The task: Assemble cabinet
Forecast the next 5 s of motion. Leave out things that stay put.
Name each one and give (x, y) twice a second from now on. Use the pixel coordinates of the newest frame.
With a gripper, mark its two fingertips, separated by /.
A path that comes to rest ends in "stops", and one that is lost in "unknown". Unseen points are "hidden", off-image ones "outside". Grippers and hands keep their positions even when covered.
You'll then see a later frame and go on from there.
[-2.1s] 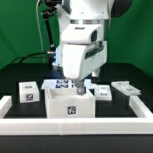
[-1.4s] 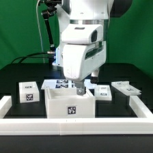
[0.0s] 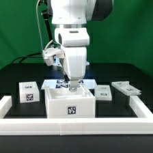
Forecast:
white cabinet body: (70, 103) (70, 103) (70, 103) (70, 103) (70, 103) (68, 102) (73, 103) (93, 105) (104, 106) (113, 107) (114, 108)
gripper: (73, 91)/(67, 82) (71, 90)/(66, 81) (72, 92)/(67, 82) (73, 100)/(69, 88) (72, 97)/(70, 91) (71, 94)/(71, 94) (72, 96)/(72, 95) (93, 99)/(92, 98) (109, 99)/(109, 98) (117, 100)/(117, 99) (117, 101)/(117, 100)

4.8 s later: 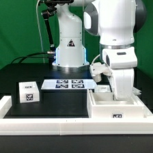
gripper: (117, 101)/(117, 100) (115, 100)/(114, 98) (115, 96)/(112, 86) (112, 83)/(109, 75) (113, 82)/(110, 75) (125, 82)/(118, 76) (121, 83)/(112, 78) (124, 84)/(114, 78) (127, 83)/(116, 78) (131, 86)/(120, 80) (129, 87)/(122, 82)

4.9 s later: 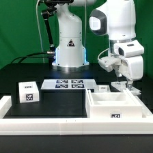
white cabinet door: (126, 88) (126, 88) (126, 88) (116, 82) (114, 83) (111, 84) (112, 84) (113, 84) (113, 85) (115, 87) (119, 91)
gripper: (130, 88)/(121, 82) (126, 85)/(124, 84) (125, 85)/(124, 85) (115, 78)/(115, 77) (106, 77)/(106, 76) (110, 80)/(110, 79) (111, 81)/(110, 81) (111, 80)/(111, 79) (111, 81)/(111, 80) (113, 83)/(113, 83) (117, 86)/(116, 85)

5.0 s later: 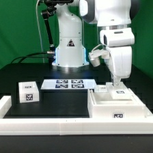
white cabinet door: (119, 91) (121, 93) (124, 95) (125, 97) (126, 98) stops
gripper: (117, 86)/(116, 85) (116, 86)/(116, 86) (121, 89)/(121, 88) (123, 93)/(123, 92) (124, 94)/(124, 93) (125, 95)/(123, 92) (124, 87)/(118, 80) (110, 70)/(108, 66) (107, 78)/(106, 72) (105, 88)/(104, 80) (105, 93)/(104, 84)

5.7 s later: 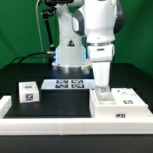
white cabinet door: (103, 93) (103, 93) (102, 90) (100, 84) (99, 82) (99, 82) (100, 83) (100, 83) (100, 84) stops
gripper: (104, 93)/(104, 88) (104, 91)/(104, 91) (103, 89)/(103, 88) (101, 79)/(101, 79) (101, 79)/(101, 78) (101, 79)/(101, 79) (102, 80)/(102, 79) (102, 80)/(102, 80) (102, 81)/(102, 81) (101, 82)/(101, 81) (100, 82)/(100, 81)

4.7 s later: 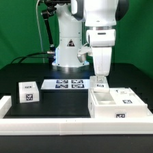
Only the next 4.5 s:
white cabinet door: (99, 85) (99, 85) (99, 87) (101, 89) (103, 92) (105, 96) (106, 98) (106, 99) stops
gripper: (101, 82)/(101, 81) (100, 82)/(100, 81) (100, 84)/(99, 84) (100, 85)/(99, 84) (104, 89)/(103, 88) (106, 93)/(105, 92) (107, 95)/(106, 94) (107, 96)/(107, 95) (107, 96)/(106, 92) (104, 87)/(103, 80)

